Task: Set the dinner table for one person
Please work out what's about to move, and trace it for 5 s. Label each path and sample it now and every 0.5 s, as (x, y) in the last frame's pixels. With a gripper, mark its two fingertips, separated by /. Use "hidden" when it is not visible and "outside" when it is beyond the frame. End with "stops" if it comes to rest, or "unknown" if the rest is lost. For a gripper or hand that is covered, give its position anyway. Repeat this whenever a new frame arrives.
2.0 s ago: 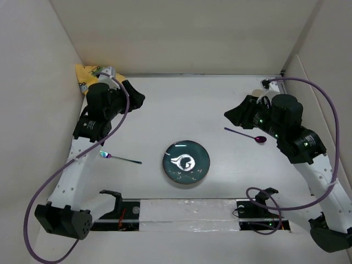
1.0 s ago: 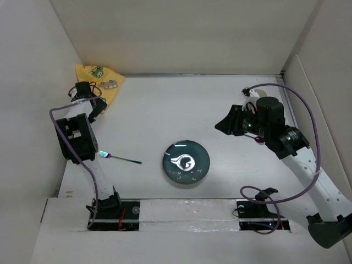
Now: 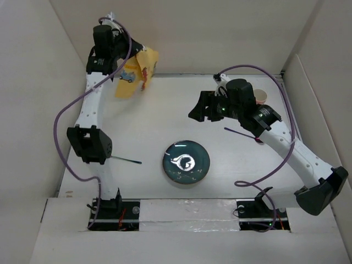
yellow car-print placemat: (136, 70) (176, 106) (182, 112) (179, 107) (179, 105) (179, 104) (180, 104) (179, 104) (192, 106) (191, 106) (189, 105)
robot's left gripper: (140, 46)/(141, 45) (158, 98)/(159, 97) (164, 84)/(165, 84) (152, 96)/(161, 94) (146, 124)/(152, 122) (158, 135)/(167, 131) (159, 127)/(162, 125) (155, 121)/(156, 120) (107, 66)/(109, 65) (121, 78)/(123, 77) (122, 87)/(123, 86)
robot's right gripper: (188, 114)/(200, 113) (190, 121)/(205, 121) (205, 133)/(216, 135) (200, 131)/(212, 134) (189, 129)/(197, 130) (195, 130)/(195, 130) (199, 129)/(199, 129) (205, 116)/(205, 116) (248, 74)/(248, 74) (239, 78)/(239, 78) (233, 70)/(233, 70)

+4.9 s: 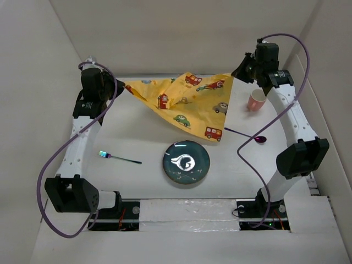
yellow car-print placemat: (189, 103) (188, 112) (184, 113) (184, 113) (184, 113) (184, 112) (184, 112) (183, 112) (184, 85) (189, 92) (187, 65)
robot's left gripper: (122, 84)/(123, 83) (126, 111)/(127, 110) (125, 117)/(126, 116) (127, 115)/(128, 115) (128, 115)/(130, 114) (128, 112)/(129, 111) (126, 112)/(128, 112) (125, 112)/(127, 111) (104, 48)/(105, 46) (117, 59)/(118, 57) (102, 49)/(103, 47)
robot's right gripper: (233, 73)/(233, 73) (213, 72)/(218, 74) (223, 117)/(224, 118) (222, 139)/(229, 142) (222, 141)/(223, 141) (221, 133)/(225, 134) (220, 135)/(226, 137) (222, 135)/(222, 135) (243, 66)/(243, 66) (238, 60)/(238, 60) (236, 43)/(236, 43)

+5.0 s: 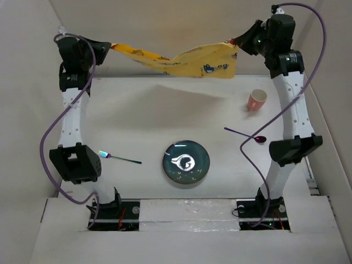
yellow car-print placemat: (188, 62) (178, 97) (178, 114) stops
robot's left gripper: (109, 45)/(109, 43) (113, 121)/(115, 113) (129, 107)/(135, 104) (156, 110)/(164, 111) (159, 111)/(161, 112) (152, 110)/(155, 110) (159, 114)/(164, 115) (159, 112)/(160, 112) (156, 113)/(162, 114) (158, 115)/(163, 116) (155, 115)/(157, 115)
robot's right gripper: (234, 40)/(234, 40) (219, 107)/(219, 107) (220, 111)/(220, 111) (218, 117)/(218, 117) (219, 117)/(219, 117) (219, 117)/(219, 117) (219, 116)/(219, 116) (220, 116)/(220, 116) stops

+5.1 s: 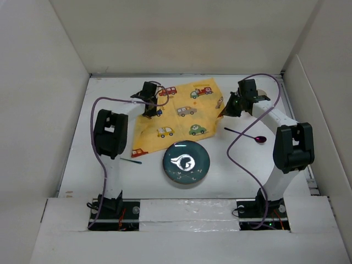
dark teal plate: (186, 162) (186, 162) (186, 162) (186, 162) (186, 162) (186, 162) (184, 161) (171, 108) (173, 108) stops
robot's left gripper: (151, 114)/(152, 114) (130, 95)/(131, 94) (124, 102)/(129, 101) (115, 93)/(124, 89) (135, 106)/(136, 106) (152, 104)/(155, 103) (149, 109)/(155, 109) (140, 98)/(147, 98) (139, 105)/(146, 105) (143, 109)/(150, 108) (148, 111)/(155, 111)
robot's right gripper: (221, 114)/(221, 114) (222, 116)/(222, 116) (225, 125)/(225, 125) (227, 131)/(227, 131) (230, 124)/(232, 124) (206, 162)/(216, 165) (197, 163)/(197, 163) (188, 114)/(188, 114) (185, 113)/(185, 113) (181, 108)/(188, 115) (241, 110)/(241, 110)

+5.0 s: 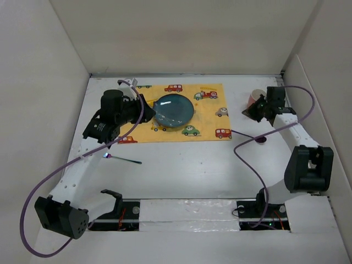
purple spoon: (246, 135) (246, 135) (247, 139) (247, 147) (247, 147) (249, 149) (235, 134) (212, 109) (201, 115) stops
robot's left gripper: (148, 112)/(155, 112) (149, 118)/(156, 118) (149, 119)/(155, 119) (150, 120)/(156, 120) (150, 122)/(156, 122) (149, 123)/(156, 123) (151, 124)/(157, 125) (143, 124)/(148, 122) (131, 145)/(135, 141) (130, 158)/(135, 152) (120, 161)/(125, 153)
robot's right gripper: (242, 112)/(242, 112) (240, 126)/(240, 126) (236, 136)/(236, 136) (243, 138)/(247, 140) (248, 145)/(254, 148) (252, 147)/(253, 147) (251, 120)/(251, 120) (209, 101)/(209, 101) (200, 113)/(200, 113) (197, 113)/(202, 114) (203, 105)/(203, 105)

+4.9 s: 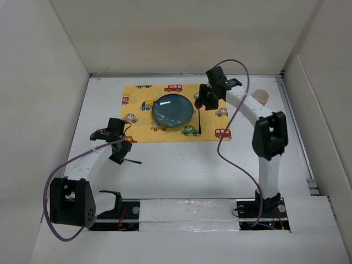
iridescent fork: (119, 158) (119, 158) (118, 161) (128, 125) (140, 108) (141, 109) (144, 113) stops
robot's left gripper: (123, 160)/(128, 152) (118, 166)/(122, 158) (117, 161)/(118, 160) (126, 126)/(128, 125) (140, 109)/(141, 109) (141, 107)/(143, 108) (143, 112)/(145, 112) (144, 116)/(146, 116) (141, 115)/(147, 115) (139, 92)/(140, 92) (138, 121)/(145, 120)
robot's right gripper: (198, 108)/(205, 109) (196, 120)/(197, 120) (196, 121)/(198, 121) (200, 120)/(202, 120) (205, 124)/(209, 125) (211, 128)/(215, 128) (212, 127)/(216, 128) (213, 129)/(217, 130) (222, 115)/(227, 117) (248, 88)/(253, 91) (251, 88)/(259, 91)

